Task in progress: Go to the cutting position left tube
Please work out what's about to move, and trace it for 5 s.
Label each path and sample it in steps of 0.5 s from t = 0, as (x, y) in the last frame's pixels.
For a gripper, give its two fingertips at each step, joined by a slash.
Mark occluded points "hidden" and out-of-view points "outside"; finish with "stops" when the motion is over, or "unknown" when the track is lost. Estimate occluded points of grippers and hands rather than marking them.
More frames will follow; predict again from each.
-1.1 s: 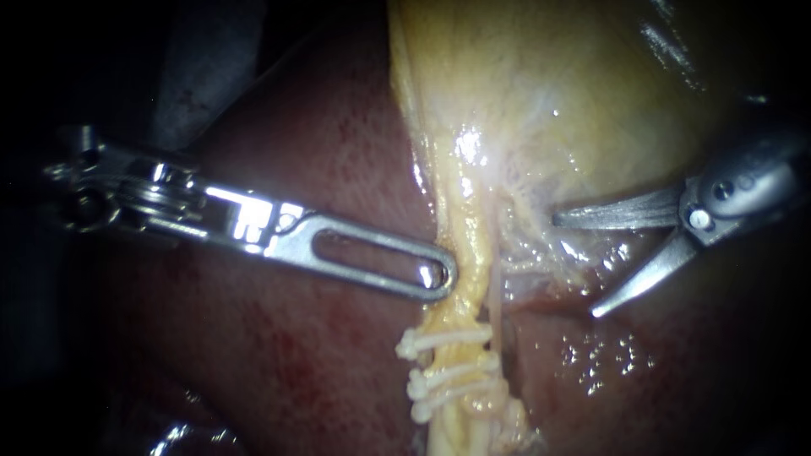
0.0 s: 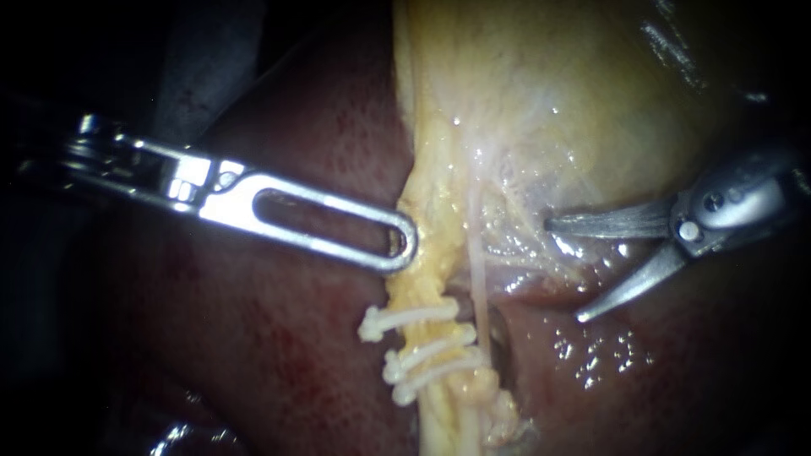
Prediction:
right gripper: (544, 224)/(579, 319) (531, 206)/(551, 300) (494, 243)/(520, 326) (470, 265)/(494, 345) (461, 275)/(482, 344) (447, 304)/(460, 348) (439, 313)/(447, 354) (434, 308)/(436, 360) (428, 305)/(422, 362) (442, 291)/(452, 354) (443, 289)/(448, 352)

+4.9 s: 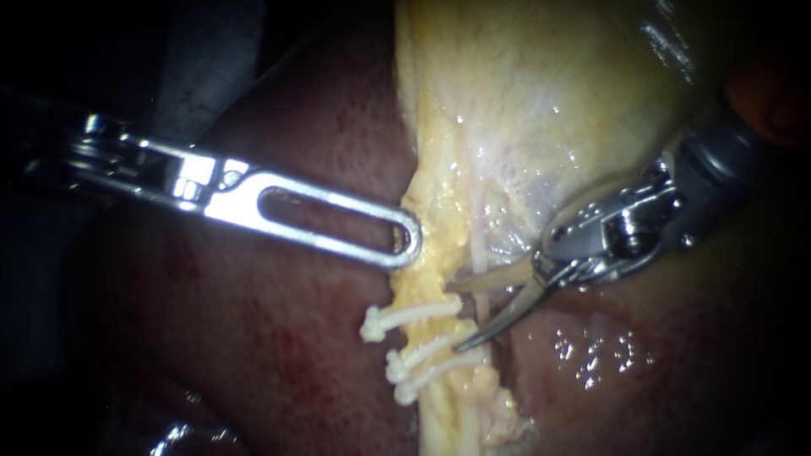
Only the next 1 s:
right gripper: (446, 286)/(454, 350) (432, 301)/(424, 364) (417, 317)/(403, 372)

